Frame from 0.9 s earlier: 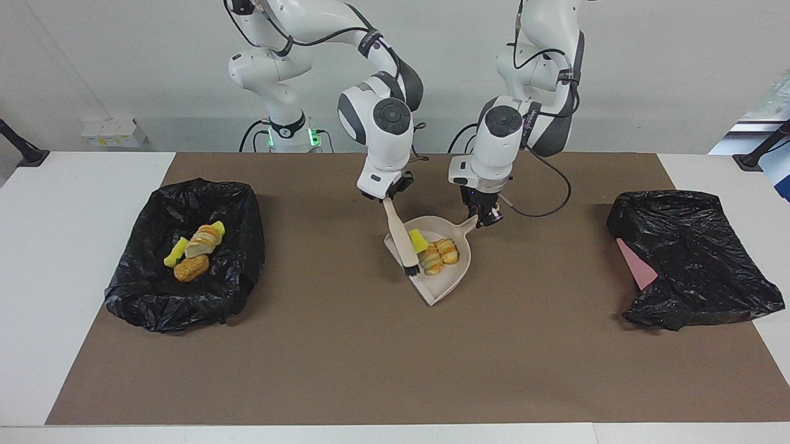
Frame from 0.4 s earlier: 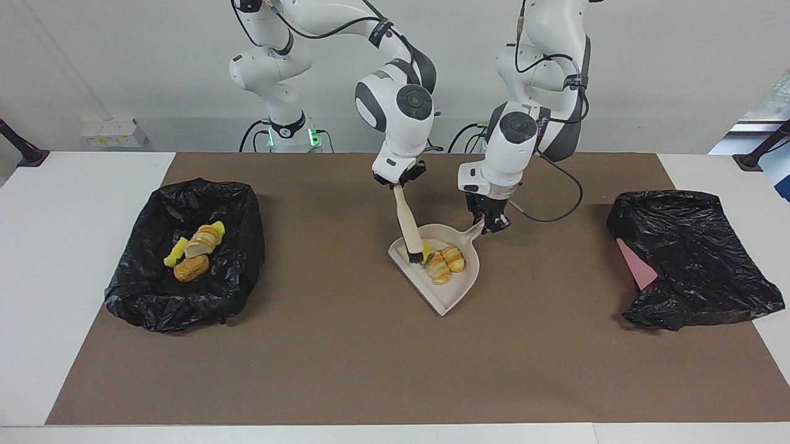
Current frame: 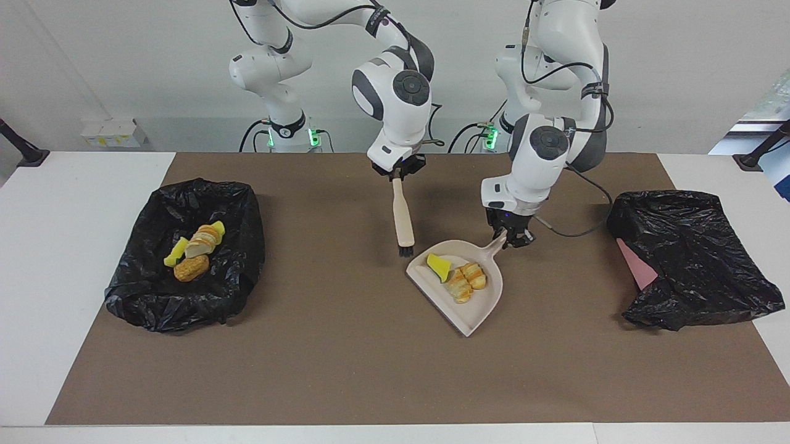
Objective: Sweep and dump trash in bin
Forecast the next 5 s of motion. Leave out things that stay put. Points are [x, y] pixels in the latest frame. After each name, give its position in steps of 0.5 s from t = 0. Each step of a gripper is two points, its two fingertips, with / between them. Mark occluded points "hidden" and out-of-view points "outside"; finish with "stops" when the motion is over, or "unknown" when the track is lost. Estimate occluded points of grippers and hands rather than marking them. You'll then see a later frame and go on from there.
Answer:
beige hand brush: [401, 215] [415, 196] [422, 185] stops
beige dustpan: [459, 282] [492, 281] [534, 272] [601, 247] [665, 226] [694, 224] [737, 225] [763, 213] [740, 232] [699, 250] [625, 258]
yellow sponge piece: [438, 266] [469, 263] [511, 253] [580, 228] [646, 207] [671, 207] [693, 217] [677, 225] hidden hidden [673, 227]
small striped pastry: [458, 286] [490, 285] [531, 277] [596, 253] [657, 233] [683, 233] [702, 242] [667, 251] [658, 253] hidden [658, 253]
small striped pastry: [474, 276] [506, 275] [549, 267] [615, 245] [678, 227] [706, 226] [727, 235] [687, 245] [676, 248] hidden [676, 248]
robot's left gripper: [496, 240]/[505, 247] [542, 239]/[551, 248] [604, 223]/[613, 233] [676, 209]/[685, 219] [745, 194]/[753, 204] outside outside outside outside [721, 198]/[735, 205] [626, 198]/[640, 203]
robot's right gripper: [391, 180]/[400, 179] [415, 161]/[423, 161] [413, 158]/[421, 158] [410, 160]/[424, 161] [393, 182]/[420, 185] [324, 217]/[359, 223] [264, 189]/[304, 195] [246, 151]/[287, 159] [231, 143]/[272, 153] [232, 144]/[273, 154] [222, 149]/[266, 154]

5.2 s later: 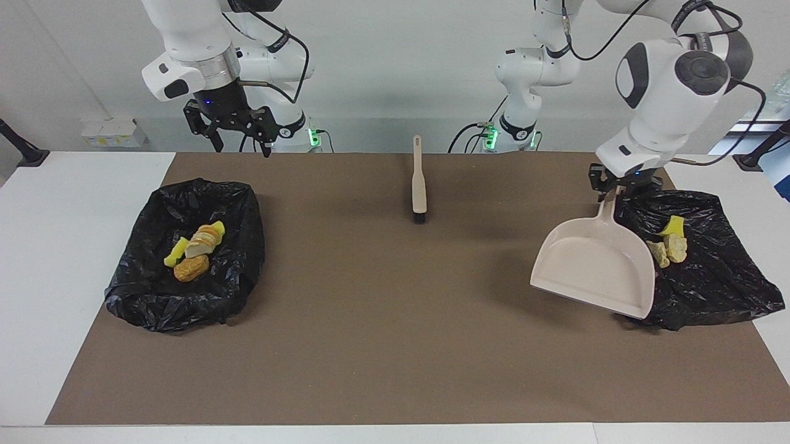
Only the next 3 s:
beige dustpan: [596, 260] [559, 259] [476, 283] [434, 298] [426, 295] stops
robot's left gripper: [594, 199]/[607, 202] [506, 204]/[518, 205] [442, 240]/[454, 241] [417, 247]/[429, 247] [442, 250]/[476, 248] [527, 255]/[562, 253] [595, 221]/[633, 222]

